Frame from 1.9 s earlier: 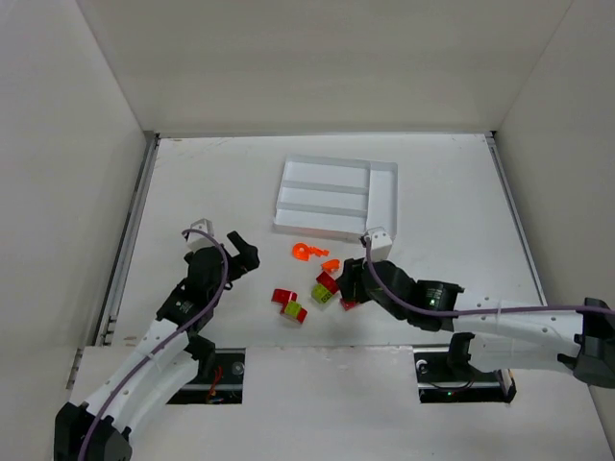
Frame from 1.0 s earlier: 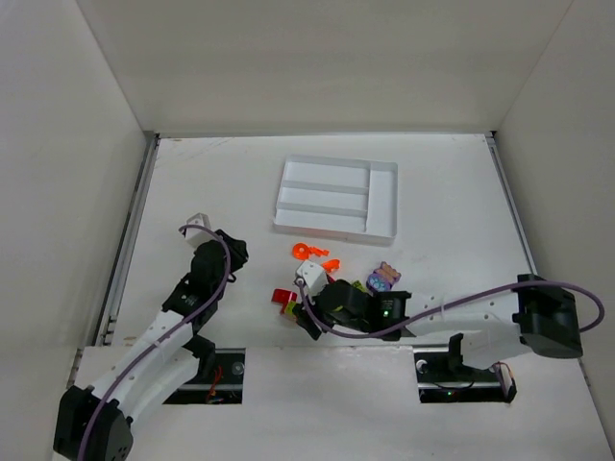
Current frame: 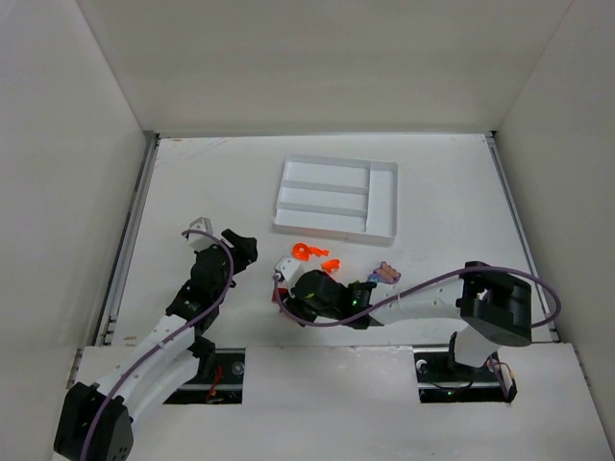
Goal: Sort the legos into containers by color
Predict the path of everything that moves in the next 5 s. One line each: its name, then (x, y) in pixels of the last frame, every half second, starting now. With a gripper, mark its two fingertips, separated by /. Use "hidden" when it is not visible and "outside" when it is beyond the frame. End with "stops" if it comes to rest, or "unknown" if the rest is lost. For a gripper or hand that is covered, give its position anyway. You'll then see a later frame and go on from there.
red rounded brick with flower print: (293, 313) (309, 259) (307, 235) (299, 227) (302, 222) (296, 225) (290, 225) (280, 224) (252, 224) (268, 231) (271, 233)
small lime green square brick: hidden (322, 233) (316, 230) (311, 224) (315, 221) (310, 224) (304, 224) (305, 220) (321, 202) (314, 169) hidden
robot's left gripper: (237, 247)/(253, 238) (256, 244)/(272, 239) (280, 229)/(293, 224) (288, 225)/(297, 220) (282, 224)/(291, 217) (286, 226)/(294, 219) (285, 222)/(290, 217) (284, 223)/(287, 218) (250, 223)/(254, 218) (264, 230)/(270, 226) (267, 233)/(273, 229)
robot's right gripper: (287, 311)/(294, 302) (312, 252)/(321, 248) (311, 222)/(316, 224) (307, 218)/(308, 223) (314, 216)/(314, 221) (306, 221)/(307, 226) (302, 218)/(301, 224) (299, 218)/(298, 223) (320, 200)/(321, 205) (312, 163)/(320, 166) (319, 171)/(329, 173)

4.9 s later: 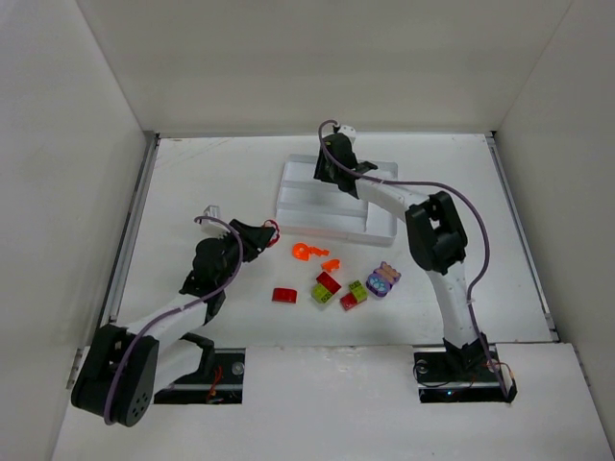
red rounded brick with flower print: (270, 233) (281, 231) (313, 222) (348, 212) hidden (386, 196) stops
red curved brick: (284, 295) (284, 295) (284, 295) (284, 295) (284, 295) (284, 295) (284, 295) (284, 295) (284, 295) (283, 294) (305, 245)
robot's left gripper: (266, 232)/(272, 228) (270, 233)/(276, 229) (276, 235)/(283, 232) (348, 208)/(358, 208) (377, 196)/(387, 195) (371, 180)/(393, 178) (299, 203)/(309, 202) (261, 252)/(273, 249) (255, 258)/(268, 254) (246, 259)/(258, 254) (242, 258)/(255, 252)
robot's right gripper: (318, 171)/(328, 173) (316, 167)/(333, 170) (357, 183)/(362, 184) (410, 214)/(426, 223) (419, 216)/(432, 227) (417, 215)/(429, 225) (344, 232)/(355, 232) (318, 275)/(341, 264) (297, 289)/(311, 279) (279, 304)/(294, 285) (291, 273)/(299, 266)

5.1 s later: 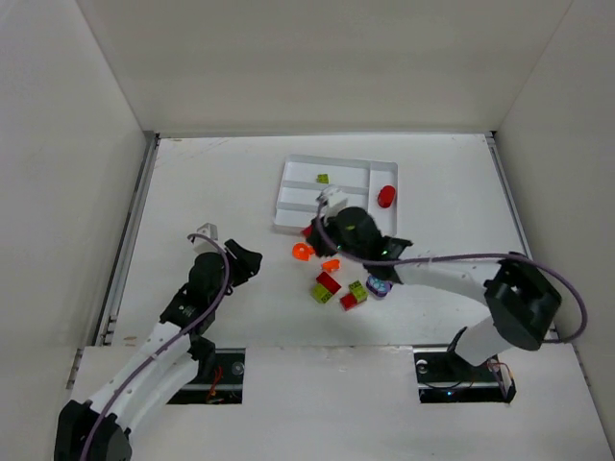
red curved brick: (311, 231) (376, 203) (379, 224) hidden hidden hidden (379, 224) stops
orange round piece: (301, 252) (301, 252) hidden (301, 251) (302, 246) (298, 235) (305, 194) (305, 187) (306, 190) stops
robot's left gripper: (247, 260)/(259, 255) (287, 260)/(301, 259) (293, 253)/(307, 252) (290, 248)/(301, 247) (297, 245)/(302, 245) (291, 234)/(294, 234) (297, 191)/(301, 190) (298, 186)/(301, 185) (294, 190)/(300, 189) (289, 186)/(299, 183) (288, 196)/(299, 194)
robot's right gripper: (308, 239)/(317, 233) (372, 206)/(383, 207) (374, 209)/(398, 214) (362, 217)/(386, 220) (358, 216)/(381, 218) (358, 219)/(371, 220) (334, 242)/(349, 240) (328, 265)/(346, 264) (329, 268)/(348, 269) (323, 266)/(345, 266) (322, 262)/(335, 262)

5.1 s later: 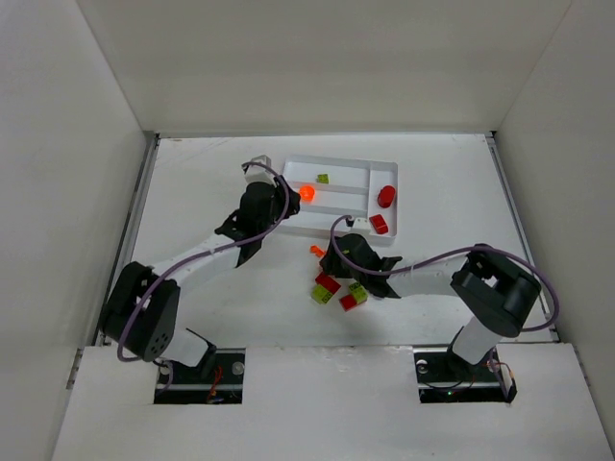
lime green rectangular brick: (321, 295) (321, 295) (321, 295) (321, 295) (321, 295) (321, 295) (321, 295) hidden (312, 250) (314, 236) (314, 233)
joined red and lime green bricks: (327, 284) (327, 284) (327, 284) (327, 284) (327, 284) hidden hidden hidden (324, 242) (325, 237) (325, 236)
robot's left gripper: (287, 198)/(298, 195) (279, 238)/(294, 236) (275, 265)/(290, 264) (277, 268)/(293, 267) (278, 269)/(293, 268) (277, 269)/(293, 267) (269, 270)/(285, 267) (269, 270)/(284, 267) (275, 257)/(289, 252) (281, 239)/(294, 236) (293, 236)/(310, 245)
robot's right gripper: (322, 261)/(335, 262) (330, 239)/(343, 240) (335, 190)/(347, 192) (335, 189)/(355, 193) (318, 280)/(339, 270) (313, 291)/(339, 275) (309, 299)/(334, 280) (313, 296)/(332, 282) (311, 250)/(329, 248) (318, 230)/(326, 238) (317, 226)/(317, 241)

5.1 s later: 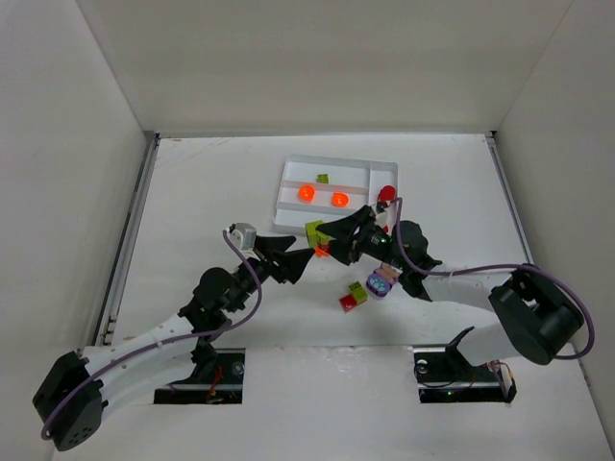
lime green rectangular brick: (313, 233) (315, 245) (321, 252) (322, 252) (313, 245) (309, 195) (311, 160) (310, 165) (309, 173) stops
joined red and lime green bricks: (325, 237) (328, 249) (333, 255) (337, 256) (341, 249) (346, 249) (357, 245) (361, 241) (358, 234) (346, 223) (334, 219)
robot's left gripper: (295, 236)/(312, 247) (303, 243)/(322, 258) (316, 250)/(327, 260) (319, 254)/(329, 263) (311, 246)/(321, 254) (305, 201)/(316, 202) (310, 166)/(320, 162) (304, 169)/(314, 164) (297, 182)/(312, 175) (318, 233)/(336, 232) (326, 238)/(345, 241)
robot's right gripper: (318, 228)/(318, 243) (322, 242)/(321, 257) (327, 248)/(325, 263) (332, 249)/(329, 263) (341, 241)/(338, 255) (340, 242)/(341, 255) (352, 240)/(358, 250) (354, 238)/(363, 245) (350, 238)/(362, 245) (336, 219)/(352, 226) (325, 215)/(342, 223)

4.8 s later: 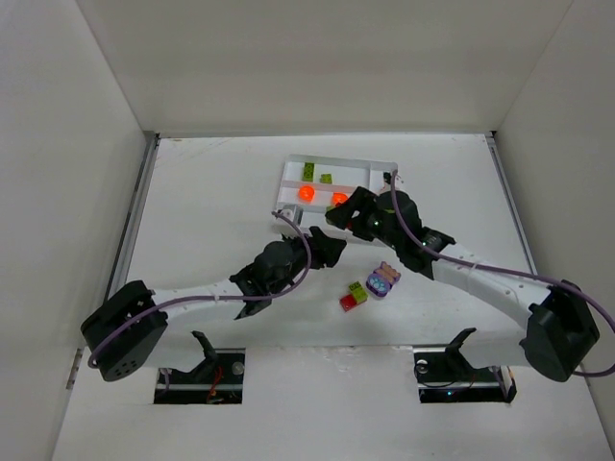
joined red and lime green bricks: (337, 216) (329, 224) (328, 223) (330, 225) (328, 226) (329, 225) (328, 226) (337, 221) (345, 219) stops
robot's left gripper: (326, 239)/(345, 241) (322, 231)/(342, 234) (326, 230)/(340, 231) (332, 232)/(337, 233) (331, 236)/(336, 237) (325, 238)/(335, 240) (325, 239)/(342, 243) (333, 239)/(350, 245) (333, 230)/(353, 238) (338, 216)/(358, 224) (342, 215)/(353, 219)
robot's right gripper: (328, 213)/(345, 221) (320, 219)/(336, 229) (320, 218)/(335, 228) (322, 219)/(337, 230) (321, 221)/(336, 232) (322, 220)/(336, 231) (320, 222)/(333, 233) (327, 216)/(336, 230) (339, 208)/(347, 223) (338, 214)/(344, 229) (338, 214)/(343, 229)

